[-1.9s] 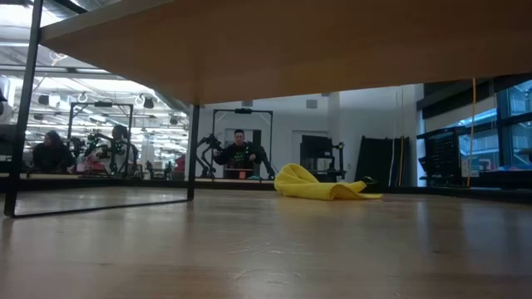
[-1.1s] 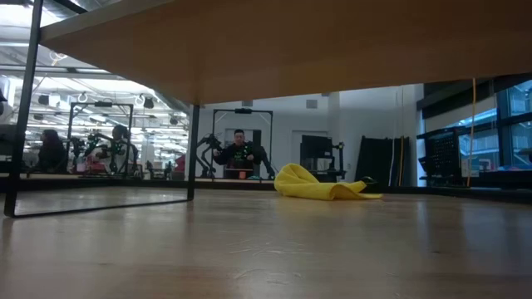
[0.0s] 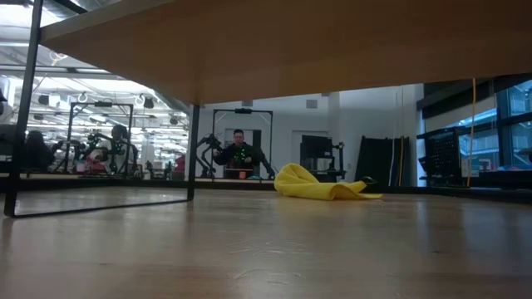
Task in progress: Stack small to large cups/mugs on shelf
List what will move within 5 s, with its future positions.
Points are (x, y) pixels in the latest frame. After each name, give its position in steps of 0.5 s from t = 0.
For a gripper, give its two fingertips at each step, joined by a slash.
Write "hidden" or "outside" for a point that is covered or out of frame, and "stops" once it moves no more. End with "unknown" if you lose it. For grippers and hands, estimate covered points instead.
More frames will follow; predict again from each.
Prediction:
left gripper: outside outside outside outside outside (150, 43)/(143, 25) (160, 86)/(160, 66) stops

